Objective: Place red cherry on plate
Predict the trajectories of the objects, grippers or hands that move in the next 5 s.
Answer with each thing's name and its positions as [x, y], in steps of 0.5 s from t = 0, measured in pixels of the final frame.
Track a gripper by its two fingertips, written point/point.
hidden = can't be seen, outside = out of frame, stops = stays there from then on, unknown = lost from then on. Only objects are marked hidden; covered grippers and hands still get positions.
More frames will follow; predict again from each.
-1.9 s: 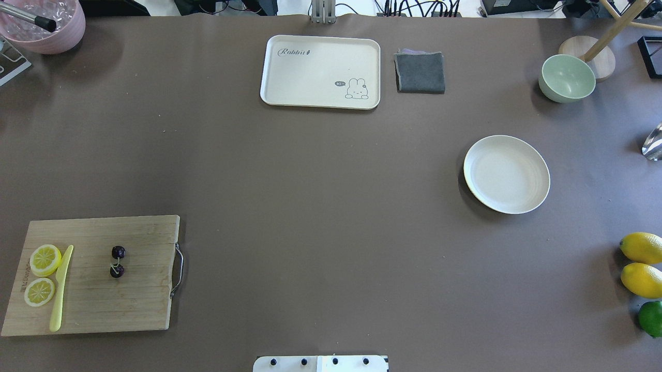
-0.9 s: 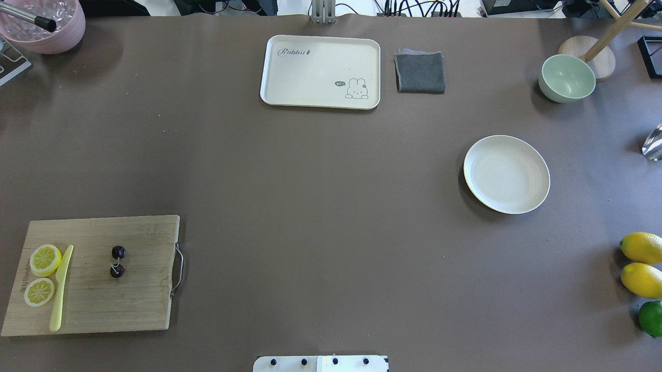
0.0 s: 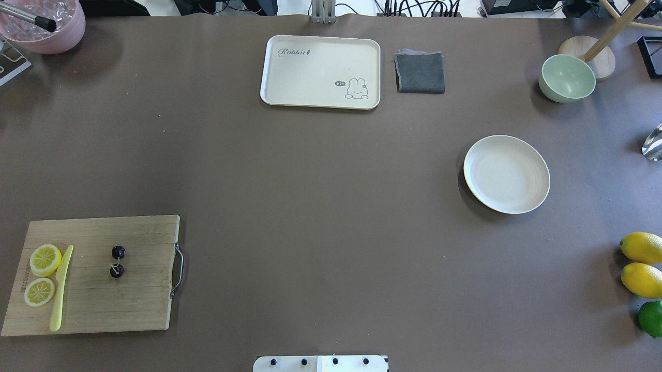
round cream plate: [507, 175] [507, 175] [507, 175] [507, 175] [507, 175] [506, 175] [503, 176] [469, 175] [417, 182] [383, 205] [349, 228]
robot's left gripper: outside outside outside outside outside outside outside outside outside [17, 212]/[55, 201] [73, 246]/[110, 233]
robot's right gripper: outside outside outside [584, 160]/[618, 157] [540, 167]/[570, 165] [535, 172]/[557, 170] [541, 173]/[543, 173] [517, 165]/[519, 165] [443, 191]/[444, 192] [393, 225]/[395, 225] [384, 237]/[385, 237]

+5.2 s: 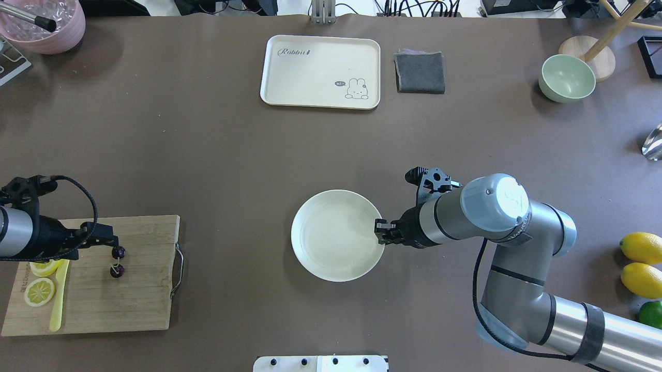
pair of dark red cherries: [118, 261] [118, 261] [118, 261] [118, 261] [138, 255] [209, 233] [254, 241] [299, 249] [325, 254] stops
robot's left gripper: [77, 253]/[115, 241] [86, 260]/[121, 251] [97, 259]/[129, 250] [113, 256]/[121, 253] [124, 253]/[131, 251] [212, 225]/[218, 222] [285, 233]/[291, 231] [316, 246]/[323, 243] [318, 247]/[333, 241] [263, 224]/[302, 213] [117, 170]/[158, 175]
robot's right gripper: [382, 239]/[384, 240] [376, 245]/[377, 245] [365, 244]/[385, 247] [360, 241]/[396, 248] [364, 232]/[400, 239] [406, 202]/[441, 212] [484, 183]/[518, 189] [530, 182]/[564, 186] [538, 182]/[572, 185] [555, 172]/[589, 175] [613, 160]/[649, 158]

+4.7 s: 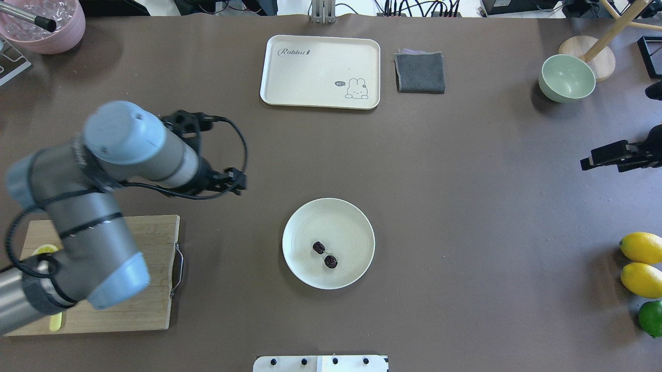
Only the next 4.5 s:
robot's left gripper: [201, 196]/[241, 192] [29, 144]/[69, 156] outside outside outside outside outside outside outside outside
robot's right gripper: [581, 166]/[616, 167] [641, 157]/outside outside outside outside outside outside outside outside outside

